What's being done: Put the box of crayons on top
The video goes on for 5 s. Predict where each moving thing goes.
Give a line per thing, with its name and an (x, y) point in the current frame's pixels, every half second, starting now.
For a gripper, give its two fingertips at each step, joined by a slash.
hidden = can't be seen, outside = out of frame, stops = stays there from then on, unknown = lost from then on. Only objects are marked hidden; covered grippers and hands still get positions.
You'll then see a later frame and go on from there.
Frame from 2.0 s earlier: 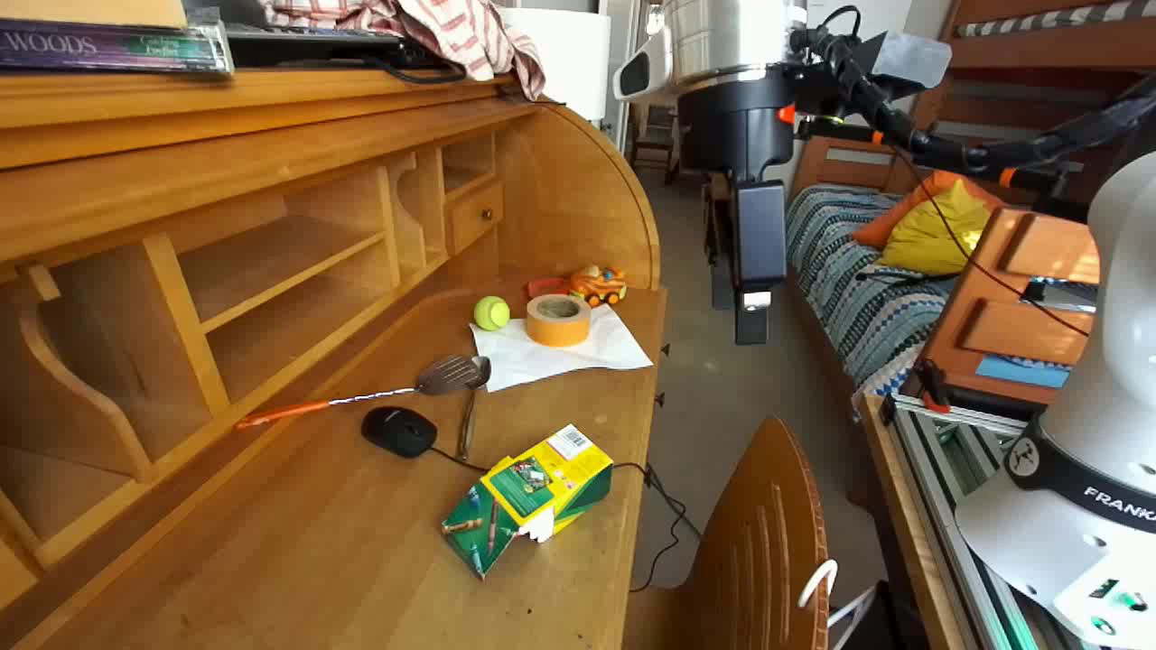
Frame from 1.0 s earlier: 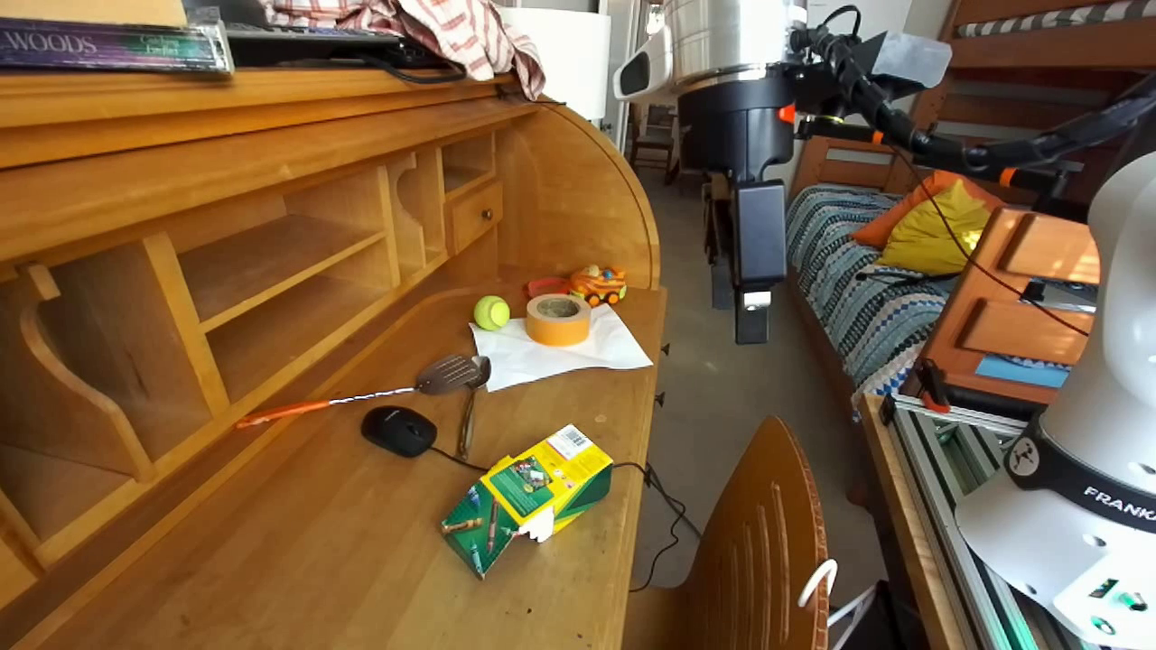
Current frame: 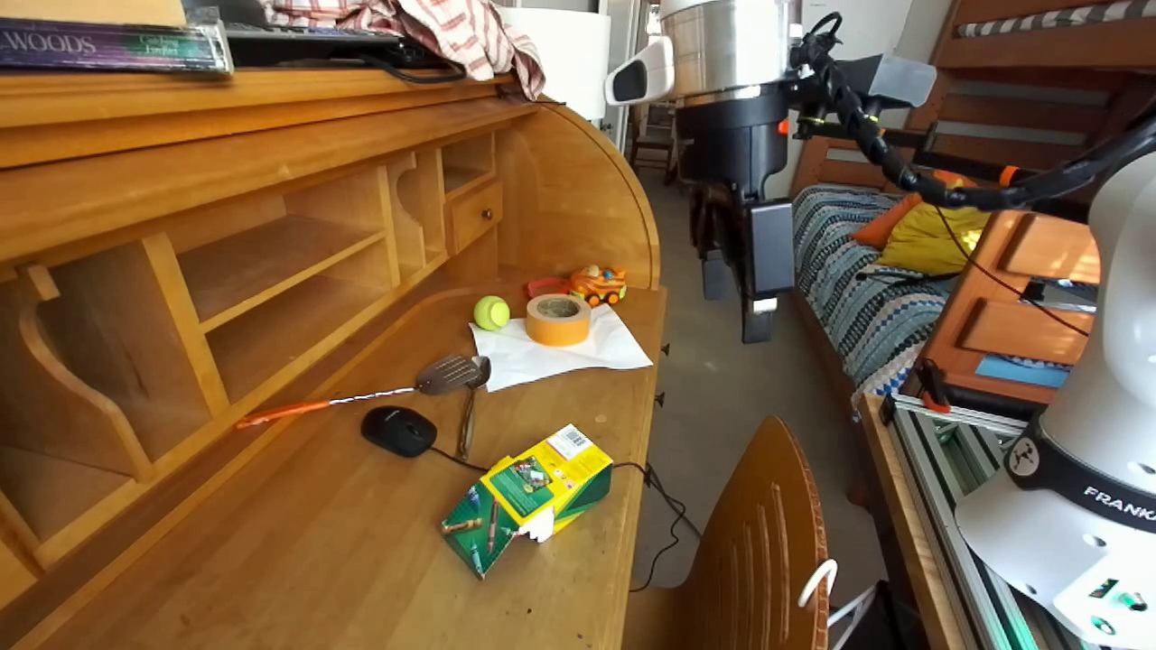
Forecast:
gripper: (716, 299)/(753, 338) (669, 291)/(721, 334) (633, 299)/(684, 340) (612, 319)/(661, 363) (556, 370)/(599, 420) (526, 411)/(566, 463) (521, 436)/(562, 491) (517, 448)/(554, 513) (548, 443)/(572, 514) (574, 426)/(600, 484) (570, 427)/(601, 480)

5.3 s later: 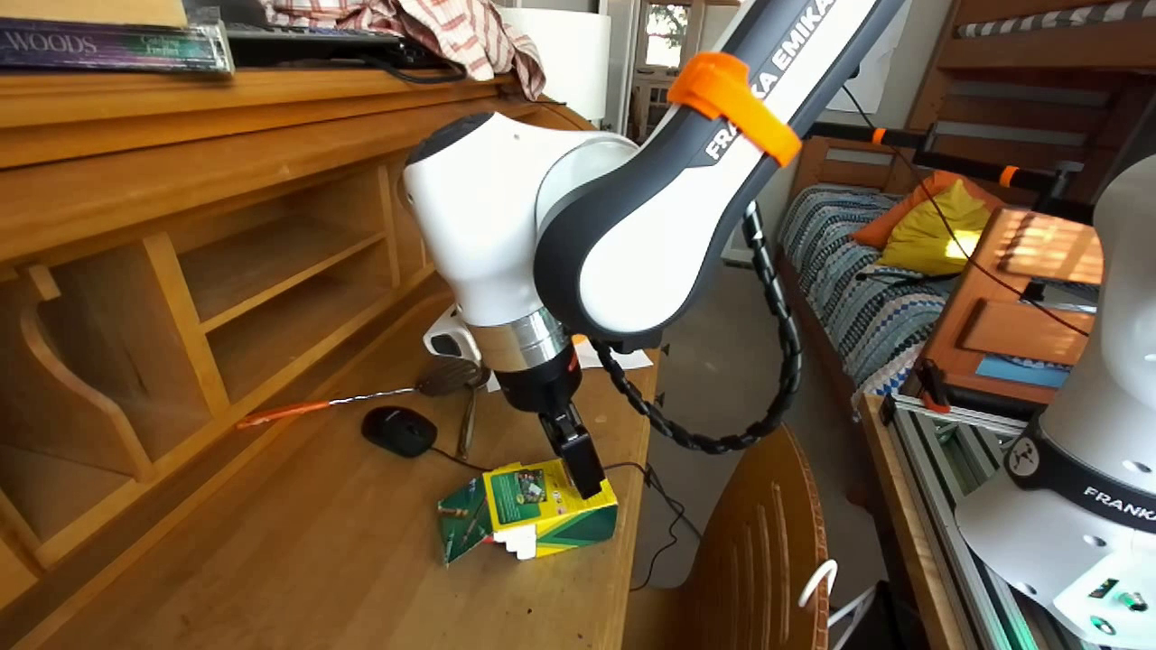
yellow and green crayon box: (536, 507) (536, 507) (536, 507) (536, 507) (536, 507) (536, 507) (536, 507) (534, 505) (515, 492) (505, 446) (527, 367)
gripper: (560, 432)/(591, 486) (559, 451)/(587, 509) (556, 448)/(585, 506) (555, 450)/(581, 510) (547, 451)/(572, 510) (531, 463)/(555, 523) (522, 476)/(544, 537) (522, 485)/(538, 538) (504, 479)/(521, 535) (479, 430)/(489, 494) (510, 349)/(517, 406)

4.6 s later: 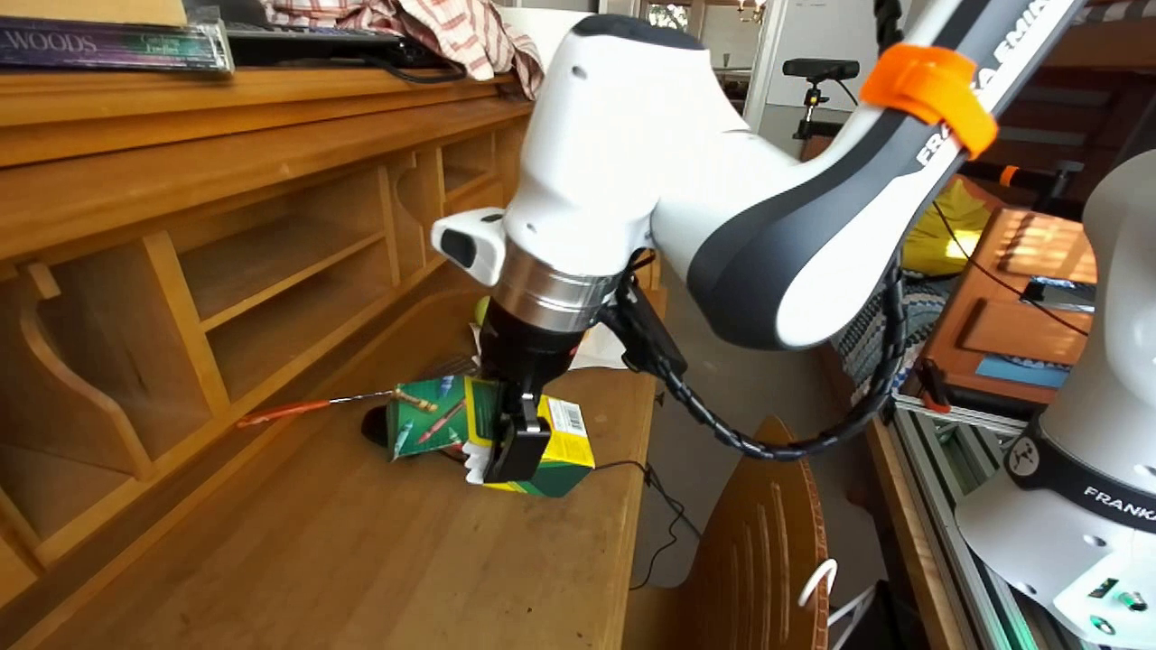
yellow and green crayon box: (506, 433) (533, 350) (535, 250) (539, 178) (522, 65) hidden hidden hidden hidden hidden hidden
gripper: (485, 415)/(494, 478) (511, 330)/(517, 387) (511, 226)/(508, 280) (525, 177)/(518, 228) (515, 65)/(492, 108) outside outside outside outside outside outside

